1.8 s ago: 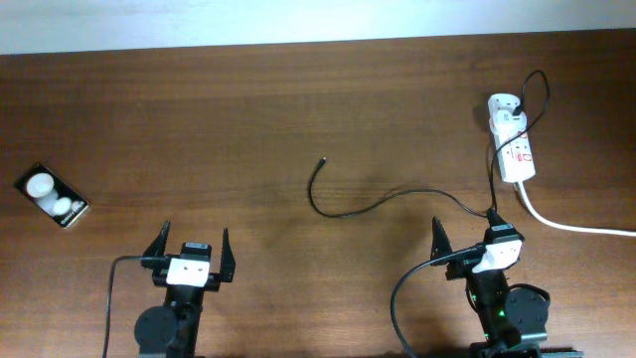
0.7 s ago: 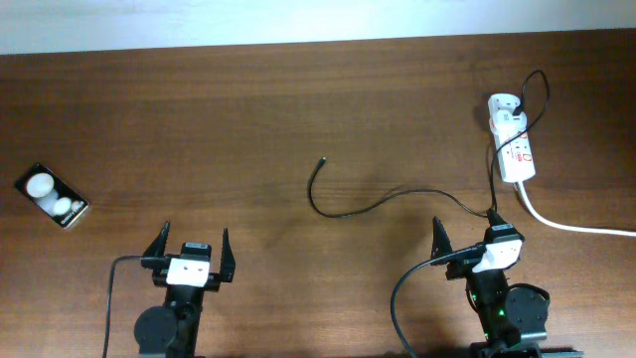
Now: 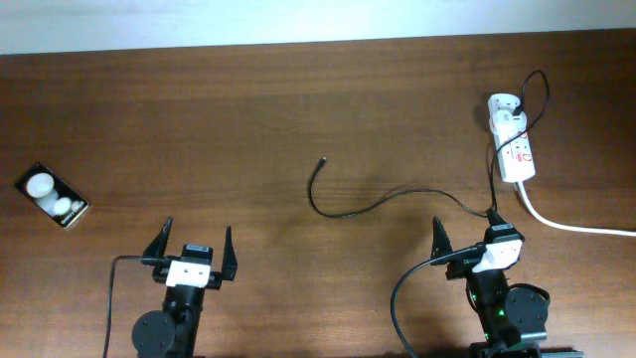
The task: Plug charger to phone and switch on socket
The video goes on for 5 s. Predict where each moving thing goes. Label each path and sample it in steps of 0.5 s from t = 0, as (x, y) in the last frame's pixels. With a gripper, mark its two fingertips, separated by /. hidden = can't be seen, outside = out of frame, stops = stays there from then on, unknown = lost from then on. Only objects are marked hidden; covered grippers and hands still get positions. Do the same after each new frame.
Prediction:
black phone: (52, 195) (52, 195) (52, 195) (52, 195) (52, 195) (52, 195) (52, 195) (52, 195) (54, 194) (55, 194) (74, 195)
robot's left gripper: (172, 220)/(226, 228) (167, 195)/(224, 206) (166, 136)/(222, 150) (181, 116)/(236, 133) (134, 100)/(187, 86) (55, 196)/(91, 160) (36, 228)/(69, 193) (33, 217)/(64, 182) (35, 216)/(66, 181) (41, 212)/(64, 186) (60, 218)/(82, 194)

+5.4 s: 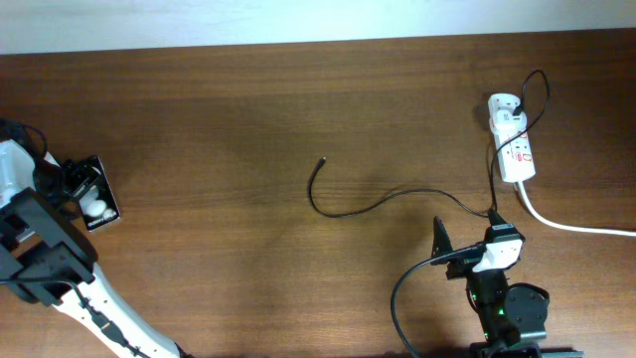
black phone: (93, 193) (96, 189) (96, 189) (95, 188) (96, 188) (103, 186) (134, 179) (165, 172) (220, 166) (254, 168) (260, 164)
robot's left gripper: (81, 218)/(106, 190) (71, 188)/(106, 160) (82, 191)/(121, 169) (74, 195)/(114, 171) (83, 198)/(116, 178) (85, 198)/(115, 179) (87, 197)/(117, 179) (140, 175)/(170, 164) (210, 163)/(240, 159) (243, 167)/(273, 164) (249, 160)/(279, 158)

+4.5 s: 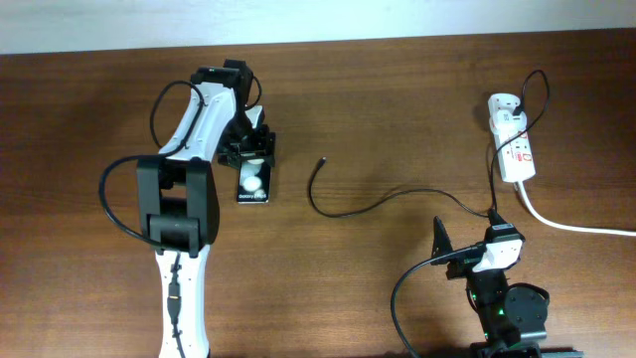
black phone: (254, 168) (261, 164) (259, 165) (258, 166) (257, 166) (257, 166) (259, 166) (258, 172) (260, 171) (296, 161) (318, 154)
robot's left gripper: (243, 167)/(273, 164) (249, 160)/(279, 159) (244, 167)/(285, 164) (242, 166)/(284, 161) (239, 167)/(280, 164) (243, 166)/(281, 165) (244, 167)/(280, 165) (245, 172)/(277, 171) (244, 171)/(276, 169) (282, 159)/(310, 154) (318, 158)/(337, 144)

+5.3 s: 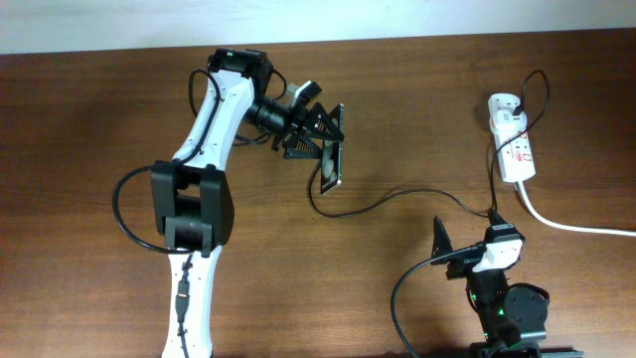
black phone: (332, 149) (332, 152) (332, 152) (335, 150) (339, 141) (331, 128) (299, 111) stops
robot's left gripper: (326, 153)/(342, 136) (326, 157)/(342, 138) (326, 157)/(342, 138) (331, 154)/(345, 130) (335, 150)/(347, 121) (326, 139)/(333, 103) (297, 124)/(298, 86) stops

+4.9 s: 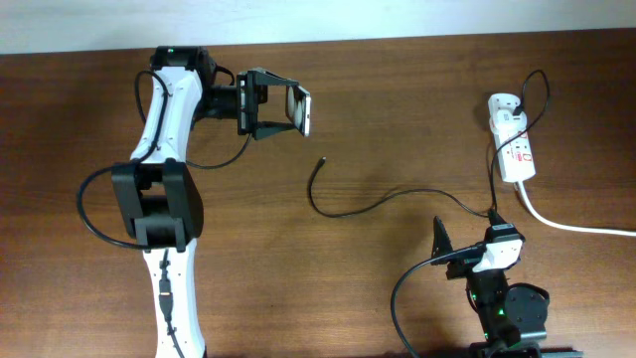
black phone: (298, 109) (298, 109) (298, 110) (299, 112) (305, 131) (313, 138) (326, 144) (335, 147) (340, 149) (343, 151) (345, 152)
robot's left gripper: (297, 121)/(297, 82) (297, 121)/(297, 82) (297, 121)/(297, 82) (297, 121)/(297, 82) (301, 143)/(310, 108) (301, 146)/(312, 112) (316, 155)/(331, 123) (331, 161)/(348, 129) (338, 166)/(355, 133) stops
robot's right gripper: (438, 218)/(488, 211) (438, 218)/(488, 211) (437, 218)/(488, 211) (438, 218)/(488, 211) (431, 213)/(478, 206) (408, 151)/(450, 147) (366, 153)/(397, 157) (355, 148)/(380, 155) (340, 155)/(362, 166) (346, 158)/(355, 163) (348, 161)/(348, 161)

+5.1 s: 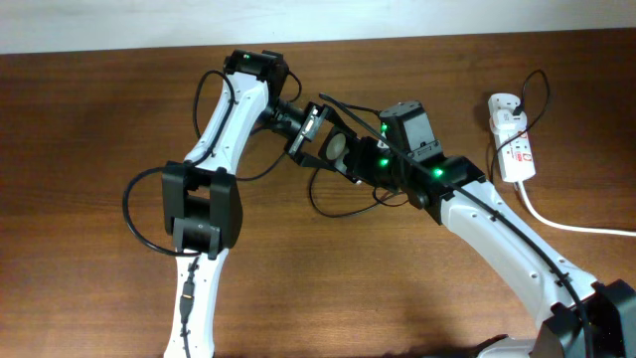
black phone: (345, 152) (349, 156) (383, 155) (412, 156) (409, 161) (394, 143) (390, 109) (386, 99) (379, 93) (370, 90) (362, 87)
robot's left gripper: (338, 166)/(356, 134) (336, 171)/(359, 127) (334, 170)/(359, 128) (283, 136)/(295, 100) (262, 110)/(279, 89) (311, 112)/(324, 101) (320, 97)/(323, 80) (335, 91)/(343, 67) (348, 90)/(363, 68) (352, 86)/(360, 66) (353, 78)/(357, 68)
robot's right gripper: (348, 161)/(348, 161) (347, 163)/(348, 163) (383, 160)/(383, 161) (411, 166)/(411, 166) (422, 175)/(422, 176) (396, 154)/(396, 154) (391, 115)/(391, 116) (396, 99)/(396, 100) (365, 101)/(365, 102) (368, 93)/(368, 93) (355, 98)/(355, 98)

